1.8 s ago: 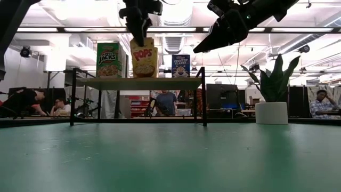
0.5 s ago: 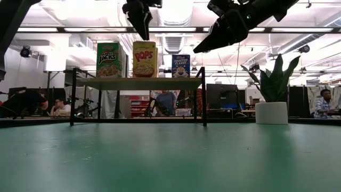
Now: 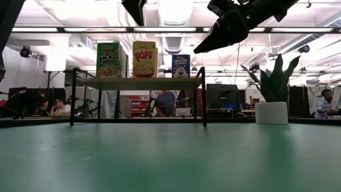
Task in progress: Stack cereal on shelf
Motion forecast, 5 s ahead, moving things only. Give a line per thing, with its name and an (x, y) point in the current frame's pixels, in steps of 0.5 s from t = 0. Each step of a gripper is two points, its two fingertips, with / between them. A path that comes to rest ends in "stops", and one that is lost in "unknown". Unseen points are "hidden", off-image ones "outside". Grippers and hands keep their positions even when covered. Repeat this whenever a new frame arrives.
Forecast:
robot's left gripper: (141, 26)/(140, 26) (134, 32)/(134, 32) (134, 42)/(134, 42) (136, 41)/(136, 41) (134, 24)/(134, 24) outside outside outside outside stops
robot's right gripper: (197, 52)/(197, 52) (197, 52)/(197, 52) (197, 52)/(197, 52) (197, 52)/(197, 52) (197, 52)/(197, 52) (197, 52)/(197, 52) (218, 48)/(218, 48) (327, 48)/(327, 48) outside outside outside

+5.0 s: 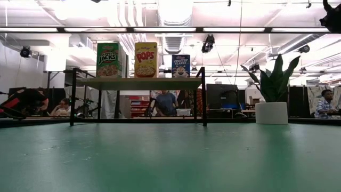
blue Frosted Flakes cereal box: hidden hidden (339, 92) (279, 43) (222, 12) (198, 21) (187, 44) (182, 57) (182, 61) stops
robot's right gripper: outside outside outside (315, 16)/(317, 25) outside/(233, 0) (199, 13)/(201, 16) (190, 37)/(191, 37) (190, 50)/(189, 48) (188, 50)/(187, 48) (189, 51)/(189, 47) (187, 37)/(189, 35)

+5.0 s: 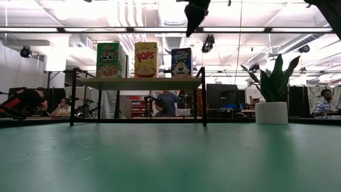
robot's left gripper: outside outside outside outside outside outside outside outside outside (110, 7)/(110, 7) (96, 9)/(96, 9)
robot's right gripper: (187, 37)/(189, 35) (190, 50)/(190, 50) (191, 54)/(191, 54) (191, 54)/(191, 54) (192, 54)/(192, 54) (202, 53)/(202, 53) (194, 53)/(194, 53) (196, 52)/(196, 52) (192, 45)/(192, 45) (174, 50)/(174, 50) (165, 44)/(165, 44)

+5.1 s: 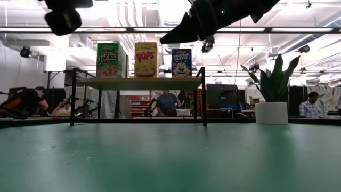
blue Frosted Flakes cereal box: hidden hidden hidden hidden hidden hidden hidden hidden (42, 26) (89, 17) (135, 11)
robot's left gripper: (91, 5)/(91, 5) (54, 2)/(54, 2) outside outside outside outside outside outside outside outside outside
robot's right gripper: (165, 43)/(165, 43) (165, 44)/(165, 44) (165, 45)/(165, 45) (166, 45)/(166, 45) (167, 46)/(167, 46) (168, 48)/(168, 48) (168, 48)/(168, 48) (168, 50)/(168, 50) (184, 50)/(184, 50) (198, 40)/(198, 40) (201, 31)/(201, 31)

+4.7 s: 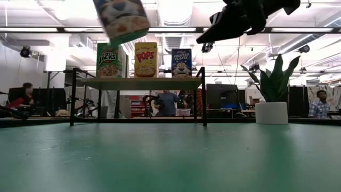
blue Frosted Flakes cereal box: (120, 11) (146, 11) (167, 15) (172, 28) (178, 42) (181, 51) (180, 53) (180, 55) (181, 57) stops
robot's left gripper: outside outside outside (170, 1)/(169, 1) (175, 21)/(175, 22) (176, 39)/(176, 41) (176, 40)/(176, 41) (176, 39)/(177, 41) (177, 38)/(177, 41) (176, 32)/(177, 35) (169, 25)/(171, 25)
robot's right gripper: (200, 41)/(200, 41) (205, 23)/(205, 23) (219, 15)/(219, 16) (232, 4)/(232, 4) stops

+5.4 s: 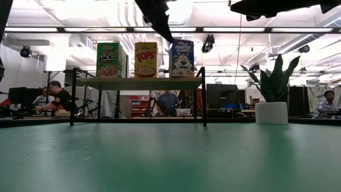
robot's left gripper: (171, 40)/(171, 40) (175, 41)/(175, 41) (173, 43)/(173, 43) (165, 31)/(165, 31) (168, 42)/(168, 42) (169, 42)/(169, 42) (171, 43)/(171, 43) (169, 41)/(169, 41) (176, 43)/(176, 43) (176, 46)/(176, 46) (176, 47)/(176, 47)

